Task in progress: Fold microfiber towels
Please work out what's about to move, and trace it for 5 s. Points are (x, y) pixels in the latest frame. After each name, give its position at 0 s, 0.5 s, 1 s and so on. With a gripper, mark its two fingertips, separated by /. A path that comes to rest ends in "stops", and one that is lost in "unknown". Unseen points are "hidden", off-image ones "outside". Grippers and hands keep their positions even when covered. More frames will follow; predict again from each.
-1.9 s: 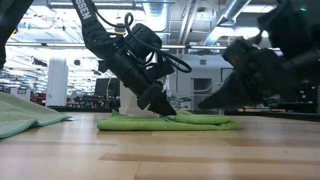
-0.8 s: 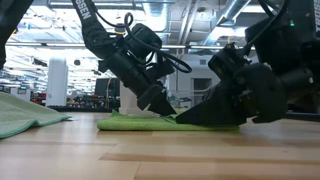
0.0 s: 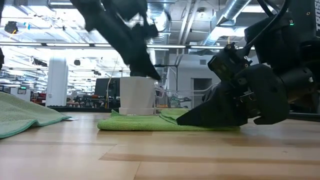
bright green microfiber towel: (167, 123) (170, 123) (170, 123) (170, 123) (170, 123) (171, 123) (172, 120) (173, 114) (174, 107) (179, 109) (184, 111)
robot's left gripper: (160, 79)/(160, 79) (138, 79)/(133, 79) (130, 107)/(122, 110) (118, 95)/(100, 97) (118, 132)/(100, 140) (113, 135)/(109, 138) (113, 136)/(110, 138) (140, 107)/(139, 107) (182, 69)/(182, 69) (198, 80)/(198, 80) (205, 88)/(205, 88)
robot's right gripper: (182, 131)/(182, 131) (184, 80)/(180, 82) (196, 80)/(191, 83) (199, 89)/(193, 91) (202, 94)/(196, 97) (191, 105)/(189, 105) (184, 125)/(184, 125) (187, 128)/(186, 128) stops

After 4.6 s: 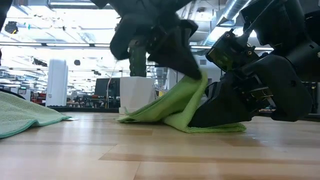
bright green microfiber towel: (180, 110) (185, 111) (190, 112) (194, 113) (198, 114) (202, 116) (202, 116) (203, 115) (203, 115) (206, 114) (206, 111)
robot's left gripper: (201, 77)/(201, 77) (204, 87)/(204, 87) (210, 80)/(209, 81) (219, 89)/(218, 89) (228, 80)/(228, 80) (234, 88)/(232, 92) (230, 74)/(226, 82) (152, 80)/(140, 81) (137, 121)/(124, 127) (145, 110)/(145, 111) (172, 87)/(172, 88)
robot's right gripper: (187, 128)/(186, 128) (189, 123)/(186, 122) (223, 118)/(216, 116) (237, 123)/(231, 119) (240, 128)/(235, 124) stops

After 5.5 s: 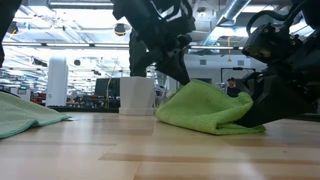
bright green microfiber towel: (208, 110) (211, 111) (213, 113) (213, 117) (213, 120) (216, 120) (216, 120) (215, 122) (211, 122) (209, 122) (208, 122)
robot's left gripper: (188, 83)/(188, 84) (196, 86)/(196, 87) (204, 79)/(203, 83) (200, 64)/(200, 65) (200, 97)/(200, 98) (201, 94)/(201, 94) (195, 106)/(195, 106) (181, 116)/(181, 116) (194, 93)/(194, 93) (196, 121)/(196, 121) (195, 113)/(195, 113)
robot's right gripper: (240, 128)/(235, 124) (242, 110)/(236, 109) (272, 115)/(261, 114) (251, 62)/(245, 63) (251, 135)/(247, 133) (227, 74)/(226, 74) (229, 94)/(226, 94) (228, 113)/(225, 114) (197, 94)/(197, 94) (190, 116)/(191, 116) (201, 75)/(201, 76)

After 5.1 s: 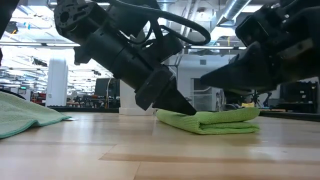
bright green microfiber towel: (207, 122) (208, 121) (210, 121) (210, 122) (210, 122) (210, 122) (217, 123) (231, 126) (245, 129) stops
robot's left gripper: (195, 113)/(195, 113) (193, 96)/(193, 96) (189, 106)/(189, 106) (184, 50)/(185, 50) (172, 90)/(176, 88) (172, 112)/(174, 114) (165, 130)/(170, 130) (171, 131)/(177, 129) (174, 129)/(182, 125) (170, 102)/(176, 98) (179, 92)/(184, 86)
robot's right gripper: (200, 82)/(200, 83) (199, 130)/(198, 130) (197, 74)/(197, 75) (250, 61)/(244, 66) (240, 86)/(242, 94) (254, 109)/(255, 114) (281, 102)/(282, 109) outside outside (265, 97)/(269, 98) outside

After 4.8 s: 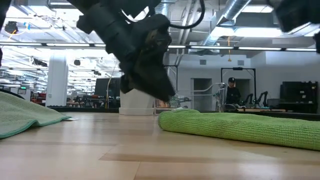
bright green microfiber towel: (245, 129) (245, 129) (242, 128) (229, 125) (213, 121) (213, 121) (212, 121) (207, 120) (202, 119) (199, 111) (193, 72)
robot's left gripper: (169, 100)/(173, 96) (180, 92)/(186, 84) (175, 96)/(182, 87) (168, 102)/(176, 95) (141, 95)/(151, 87) (135, 102)/(152, 92) (137, 116)/(158, 104) (145, 127)/(167, 116) (156, 133)/(168, 127) (166, 123)/(167, 123) (175, 64)/(175, 64)
robot's right gripper: outside outside outside (277, 127)/(287, 129) (262, 90)/(272, 95) (272, 107)/(283, 111) (265, 118)/(277, 118) (247, 124)/(264, 129) (239, 126)/(251, 131) (237, 121)/(238, 121) (211, 69)/(212, 69)

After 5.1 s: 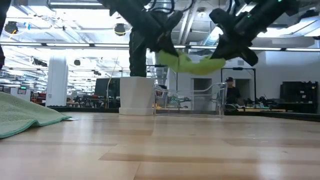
bright green microfiber towel: (191, 64) (193, 79) (193, 89) (194, 95) (199, 104) (202, 110) (202, 110) (202, 110) (202, 110) (201, 110) (198, 110)
clear plastic bin: (189, 100) (189, 100) (192, 100) (196, 100) (196, 100) (196, 100) (196, 100) (196, 100) (196, 100) (195, 100) (193, 100)
robot's left gripper: (177, 57)/(177, 56) (176, 76)/(176, 76) (175, 90)/(176, 90) (172, 90)/(177, 90) (171, 90)/(179, 90) (176, 82)/(183, 80) (173, 30)/(179, 23) outside outside outside outside
robot's right gripper: (209, 63)/(210, 64) (211, 78)/(212, 78) (213, 92)/(214, 92) (212, 88)/(214, 89) (215, 90)/(221, 91) (223, 77)/(232, 78) (207, 83)/(210, 83) (196, 88)/(197, 88) (195, 102)/(195, 102) (191, 109)/(191, 109) (187, 93)/(188, 93)

